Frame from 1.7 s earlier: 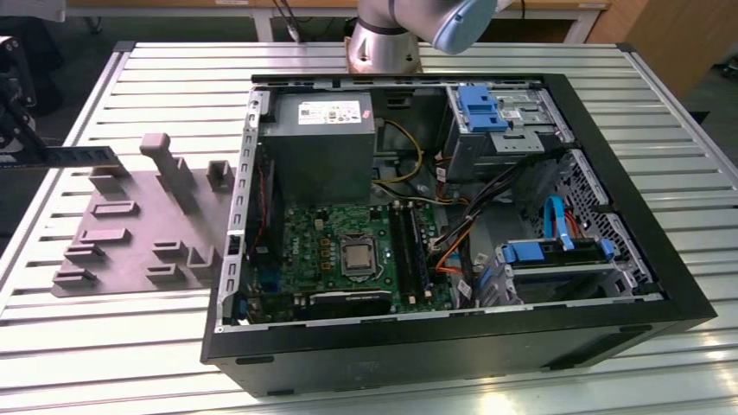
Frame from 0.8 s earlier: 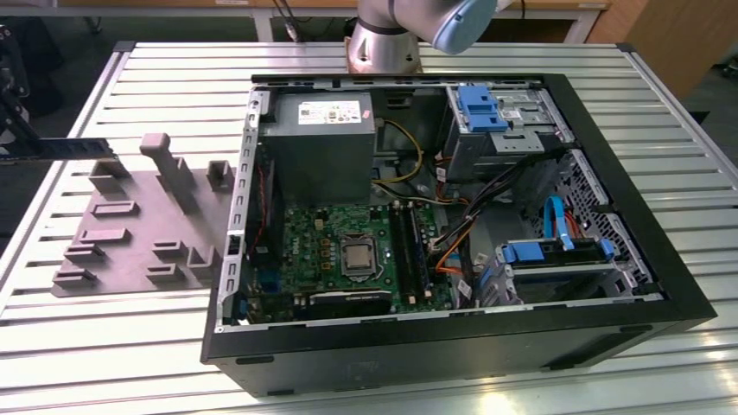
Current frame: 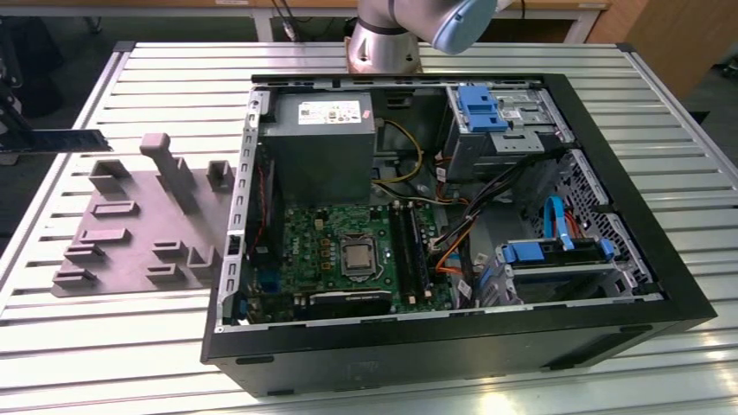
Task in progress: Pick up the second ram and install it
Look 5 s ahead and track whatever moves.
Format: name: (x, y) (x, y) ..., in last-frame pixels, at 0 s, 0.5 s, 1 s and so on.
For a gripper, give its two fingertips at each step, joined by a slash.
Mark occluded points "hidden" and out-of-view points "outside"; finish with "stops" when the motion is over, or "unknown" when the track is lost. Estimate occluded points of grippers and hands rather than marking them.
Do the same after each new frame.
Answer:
blue RAM stick: (25, 142) (21, 136) (20, 134) (21, 134) (32, 134) (46, 134) (64, 133) (83, 133) (102, 132) (119, 132) (129, 131)
gripper: (34, 152)/(32, 155) (28, 146)/(26, 149) (27, 144)/(25, 147) (28, 144)/(26, 147) (38, 144)/(36, 147) (51, 144)/(49, 147) (69, 143)/(67, 146) (87, 143)/(86, 146) (106, 142)/(105, 146) (123, 142)/(121, 145) (132, 142)/(131, 145)

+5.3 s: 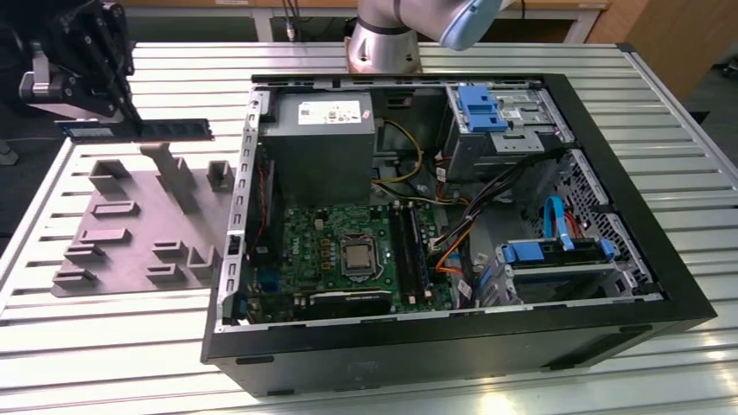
blue RAM stick: (135, 131) (145, 131) (155, 130) (165, 130) (175, 130) (189, 130) (204, 129) (220, 128) (236, 128) (251, 128) (266, 127)
gripper: (137, 142)/(136, 145) (146, 142)/(145, 145) (156, 141)/(155, 144) (166, 141)/(165, 144) (175, 141)/(174, 144) (187, 141)/(186, 144) (203, 140)/(202, 143) (218, 140)/(218, 143) (234, 139)/(233, 143) (249, 139)/(248, 142) (263, 139)/(262, 142)

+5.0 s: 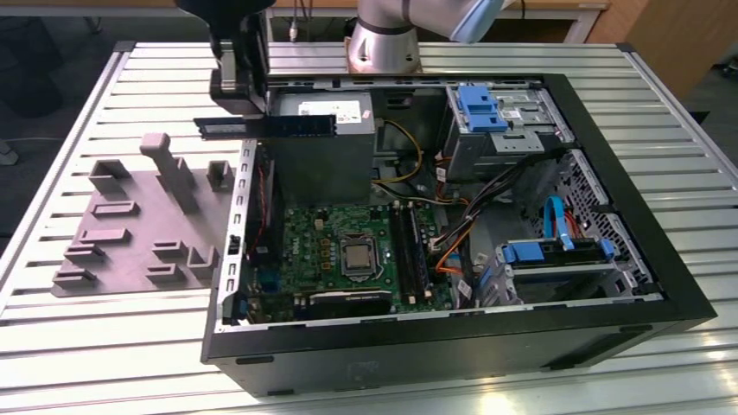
blue RAM stick: (266, 127) (282, 126) (297, 126) (312, 126) (331, 126) (349, 126) (366, 126) (371, 126) (376, 127) stops
gripper: (263, 139)/(262, 142) (277, 139)/(277, 142) (292, 138)/(292, 141) (309, 138)/(309, 141) (326, 138)/(326, 141) (343, 138)/(343, 141) (359, 138)/(359, 141) (371, 138)/(371, 141) stops

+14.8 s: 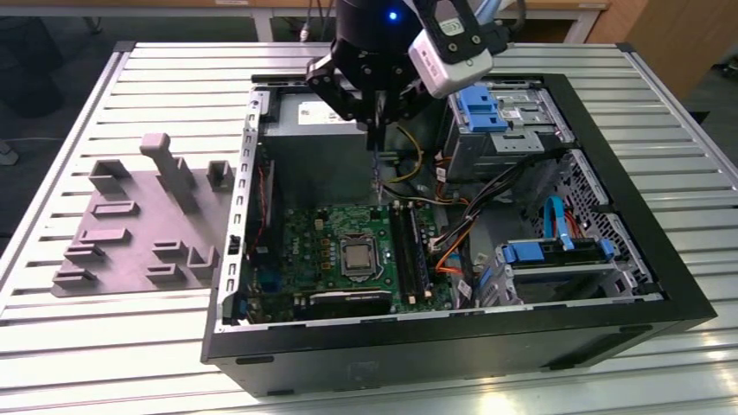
blue RAM stick: (376, 151) (381, 156) (387, 160) (392, 165) (394, 169) (396, 173) (398, 177) stops
gripper: (377, 155)/(373, 155) (382, 158)/(378, 158) (389, 161)/(385, 161) (392, 169)/(389, 169) (397, 173)/(394, 173) (399, 177)/(395, 177) (399, 182)/(395, 182) stops

